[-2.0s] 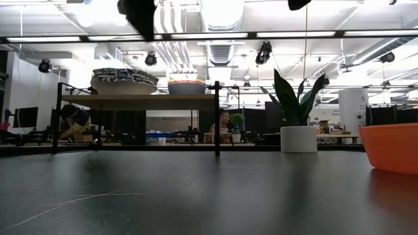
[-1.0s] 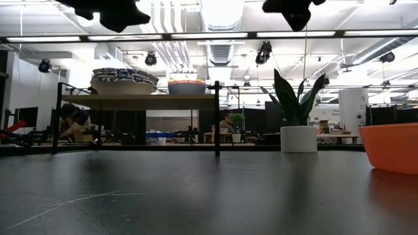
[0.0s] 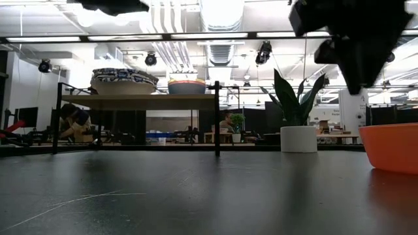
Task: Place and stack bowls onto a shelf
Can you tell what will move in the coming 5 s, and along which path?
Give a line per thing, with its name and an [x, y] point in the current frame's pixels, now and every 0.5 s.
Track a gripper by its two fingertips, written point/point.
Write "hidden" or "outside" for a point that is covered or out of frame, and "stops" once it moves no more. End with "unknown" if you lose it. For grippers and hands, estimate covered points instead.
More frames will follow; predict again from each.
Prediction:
orange bowl: [404, 149] [404, 149] [410, 137] hidden hidden hidden hidden hidden [379, 148] [364, 148] [321, 116]
left gripper: [147, 7]/[149, 10] [139, 12]/[141, 14] [141, 16]/[143, 18] [150, 35]/[152, 36] [159, 55]/[161, 54] [162, 59]/[164, 58] [163, 60]/[165, 59] [164, 58]/[167, 57] [168, 51]/[172, 50] [170, 48]/[173, 46] [155, 32]/[158, 31]
right gripper: [353, 94]/[357, 93] [382, 140]/[364, 132] [375, 149]/[356, 147] [315, 117]/[306, 116] [256, 85]/[257, 85] [284, 82]/[287, 82] [343, 88]/[345, 87] [403, 103]/[404, 102] [343, 123]/[345, 122] [334, 137]/[327, 136] [315, 121]/[308, 117]

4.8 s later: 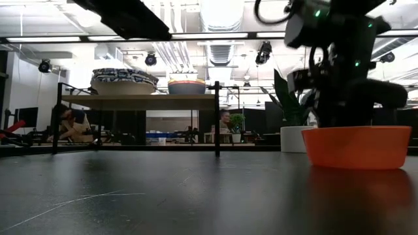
orange bowl: [356, 147] [269, 70] [216, 5] [200, 38] [189, 69] [187, 82] stops
left gripper: [168, 39]/[171, 38] [137, 21]/[139, 21] [129, 22]/[131, 22] [129, 22]/[131, 22] [129, 22]/[131, 22] [125, 30]/[128, 30] [115, 36]/[118, 36] [98, 33]/[100, 34] [89, 38]/[91, 39] [93, 55]/[95, 55] [87, 45]/[89, 46]
right gripper: [340, 151]/[327, 148] [277, 75]/[281, 72] [225, 8]/[229, 14] [209, 39]/[213, 44] [198, 64]/[201, 68] [189, 62]/[194, 67] [189, 54]/[193, 59] [206, 54]/[208, 53] [235, 54]/[237, 51] [284, 57]/[285, 54] [307, 48]/[309, 45]

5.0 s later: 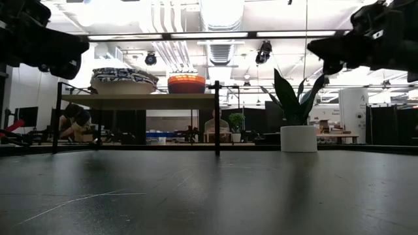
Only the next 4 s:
right gripper: [307, 48]/[309, 45] [319, 33]/[321, 31] [318, 41]/[319, 39] [317, 50]/[318, 47] stops

